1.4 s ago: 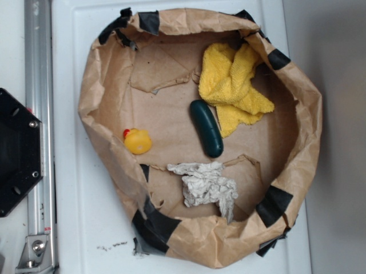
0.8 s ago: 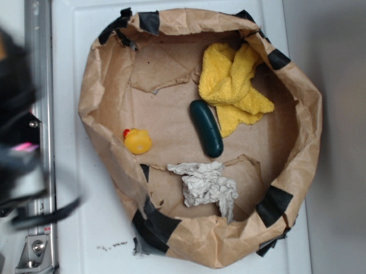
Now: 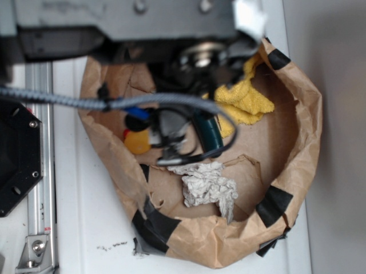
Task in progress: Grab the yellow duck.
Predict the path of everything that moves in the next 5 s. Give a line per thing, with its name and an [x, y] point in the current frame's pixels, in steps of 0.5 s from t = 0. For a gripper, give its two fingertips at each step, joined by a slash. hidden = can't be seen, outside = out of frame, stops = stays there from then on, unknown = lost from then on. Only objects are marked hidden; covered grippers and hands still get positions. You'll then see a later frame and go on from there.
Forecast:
robot's right gripper: [174, 61]/[179, 127] [166, 83]/[165, 138] [177, 88]/[176, 140] [163, 90]/[158, 141] [152, 89]/[146, 140] [152, 92]/[145, 142] [152, 92]/[145, 142] [152, 93]/[145, 143] [154, 157]/[136, 204] [157, 124]/[144, 172] [157, 123]/[149, 156]

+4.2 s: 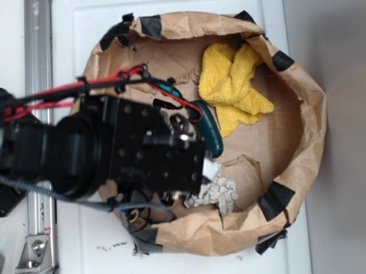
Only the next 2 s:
robot's right gripper: [156, 151]/[139, 199] [158, 119]/[147, 164] [156, 125]/[150, 154] [157, 127]/[151, 153] [181, 123]/[176, 153]

